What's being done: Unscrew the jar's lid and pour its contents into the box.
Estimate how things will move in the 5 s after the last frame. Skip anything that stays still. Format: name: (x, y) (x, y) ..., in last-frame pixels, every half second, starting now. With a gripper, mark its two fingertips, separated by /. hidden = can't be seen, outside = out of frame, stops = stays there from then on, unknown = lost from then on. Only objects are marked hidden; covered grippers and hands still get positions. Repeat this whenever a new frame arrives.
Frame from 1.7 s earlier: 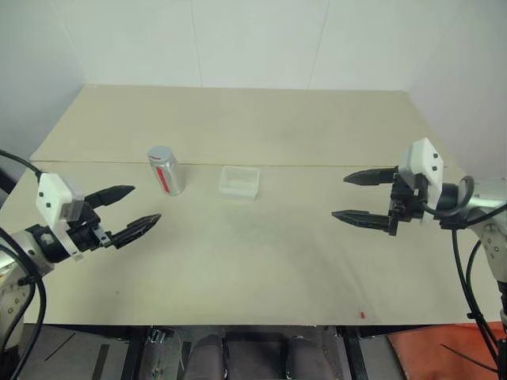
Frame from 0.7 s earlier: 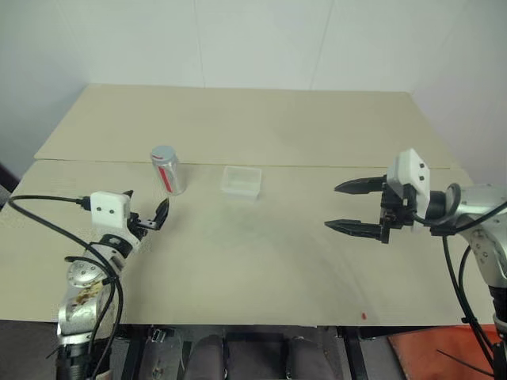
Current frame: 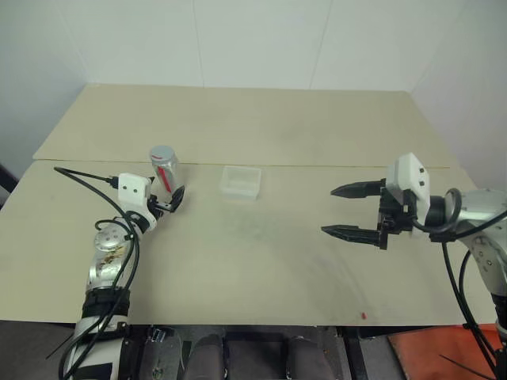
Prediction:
silver jar with red stripe: (168, 174) (169, 174) (171, 173) (174, 173) (185, 178) (209, 184) (221, 184) (221, 184) (227, 194) (234, 207) (231, 211)
grey lid with red mark: (162, 154) (163, 153) (165, 152) (168, 153) (180, 157) (203, 161) (216, 160) (217, 159) (227, 169) (237, 183) (232, 186)
left gripper: (154, 177)/(185, 185) (156, 175)/(188, 182) (159, 172)/(191, 179) (163, 170)/(194, 176) (180, 175)/(204, 186) (211, 183)/(229, 205) (225, 184)/(243, 208) (225, 183)/(242, 208) (230, 190)/(245, 219) (236, 200)/(250, 233) (235, 203)/(250, 237)
right gripper: (330, 193)/(321, 229) (331, 194)/(321, 230) (332, 195)/(321, 232) (332, 195)/(321, 232) (308, 175)/(295, 212) (247, 135)/(230, 171) (218, 136)/(199, 171) (210, 145)/(196, 172) (218, 156)/(210, 184) (223, 168)/(225, 202) (218, 169)/(224, 208)

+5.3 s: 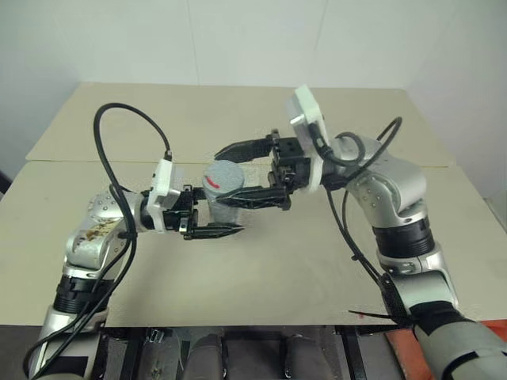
silver jar with red stripe: (224, 203) (212, 188) (221, 179) (220, 179) (224, 192) (237, 209) (220, 192) (220, 169) (228, 167) stops
grey lid with red mark: (223, 177) (208, 163) (218, 154) (217, 154) (221, 166) (237, 180) (215, 161) (215, 142) (224, 142) stops
left gripper: (228, 197)/(244, 228) (213, 186)/(234, 204) (221, 176)/(243, 193) (220, 176)/(242, 193) (223, 189)/(244, 213) (239, 203)/(257, 237) (223, 187)/(245, 216) (219, 167)/(243, 184) (223, 164)/(249, 178) stops
right gripper: (214, 157)/(215, 199) (250, 132)/(231, 166) (225, 134)/(198, 161) (214, 140)/(195, 160) (212, 150)/(200, 177) (215, 164)/(223, 202) (220, 145)/(219, 190) (252, 101)/(227, 132) (239, 113)/(210, 139) (231, 121)/(204, 145) (226, 127)/(202, 149)

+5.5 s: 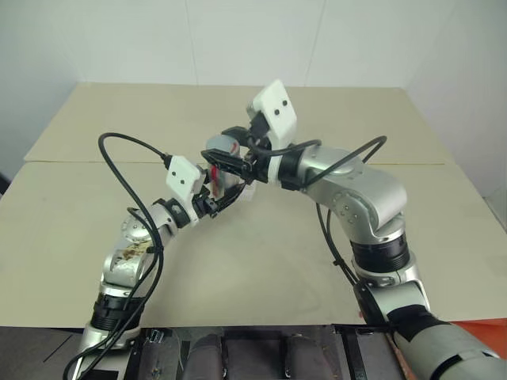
silver jar with red stripe: (225, 173) (227, 195) (236, 211) (231, 210) (206, 184) (222, 163) (223, 162) (226, 165) (227, 165) (223, 164) (219, 166)
grey lid with red mark: (223, 147) (225, 165) (238, 183) (231, 182) (199, 154) (219, 139) (221, 137) (225, 140) (225, 140) (219, 138) (215, 142)
left gripper: (221, 169)/(246, 183) (227, 188)/(247, 217) (238, 203)/(253, 237) (234, 203)/(250, 239) (208, 180)/(232, 209) (218, 161)/(244, 175) (218, 160)/(244, 172) (221, 162)/(247, 175) (221, 163)/(247, 176) (218, 163)/(243, 176) (215, 165)/(241, 178)
right gripper: (220, 133)/(200, 153) (212, 147)/(205, 180) (217, 166)/(226, 205) (215, 165)/(232, 223) (238, 150)/(234, 187) (251, 120)/(224, 145) (236, 119)/(205, 145) (235, 122)/(203, 144) (236, 123)/(205, 146) (236, 123)/(207, 150) (231, 120)/(201, 150)

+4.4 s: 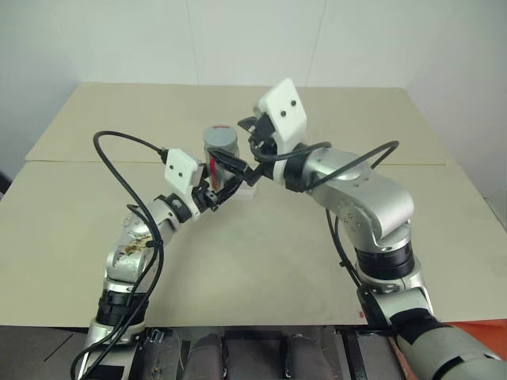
silver jar with red stripe: (223, 164) (219, 166) (222, 168) (223, 168) (222, 168) (218, 168) (219, 170) stops
grey lid with red mark: (220, 138) (216, 141) (219, 142) (221, 142) (220, 142) (215, 142) (216, 144) (218, 144) (219, 145) (218, 147) (213, 145)
right gripper: (237, 123)/(208, 150) (232, 121)/(202, 150) (229, 121)/(199, 148) (231, 121)/(201, 147) (237, 126)/(209, 154) (242, 128)/(215, 157) (231, 125)/(202, 153) (228, 122)/(198, 149) (233, 124)/(204, 152) (241, 126)/(213, 156) (257, 128)/(231, 155)

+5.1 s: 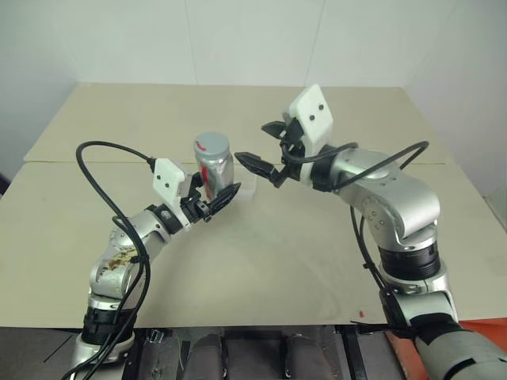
silver jar with red stripe: (216, 172) (214, 172) (217, 172) (217, 172) (218, 180) (211, 202) (208, 211) (173, 171) (176, 161) (180, 143) (214, 124)
grey lid with red mark: (212, 145) (209, 146) (214, 146) (213, 145) (212, 152) (230, 139) (239, 134) (292, 156) (296, 192) (300, 195) (302, 195)
left gripper: (214, 169)/(241, 183) (212, 169)/(238, 184) (215, 169)/(241, 184) (215, 169)/(241, 184) (215, 177)/(242, 194) (210, 200)/(233, 221) (207, 207)/(227, 233) (172, 173)/(200, 193) (173, 164)/(201, 182) (176, 144)/(199, 154) (210, 115)/(213, 102)
right gripper: (261, 128)/(234, 154) (246, 121)/(219, 149) (219, 124)/(192, 152) (209, 130)/(189, 151) (204, 136)/(189, 161) (219, 121)/(208, 148) (223, 115)/(219, 146) (292, 145)/(272, 156) (298, 181)/(279, 191) (308, 167)/(283, 183) (300, 154)/(281, 176)

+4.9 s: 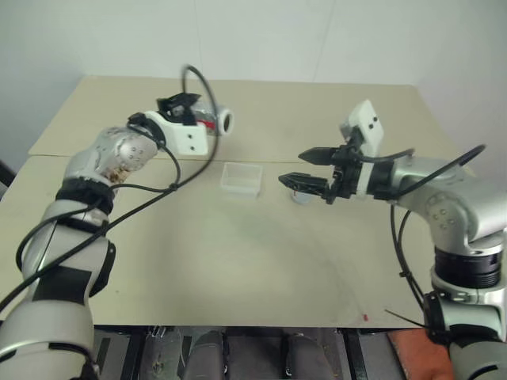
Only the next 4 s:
silver jar with red stripe: (206, 120) (244, 141) (229, 123) (195, 116) (180, 154) (183, 164) (183, 170) (179, 176) (177, 179)
left gripper: (201, 113)/(201, 96) (247, 124)/(261, 126) (231, 108)/(243, 102) (189, 114)/(188, 97) (172, 158)/(198, 166) (174, 166)/(201, 172) (171, 171)/(206, 177) (167, 194)/(196, 205) (156, 208)/(181, 226)
right gripper: (298, 156)/(278, 178) (308, 148)/(292, 169) (307, 149)/(290, 167) (303, 153)/(288, 171) (303, 152)/(287, 172) (303, 154)/(287, 176) (303, 155)/(287, 178) (304, 157)/(287, 181) (306, 161)/(288, 184)

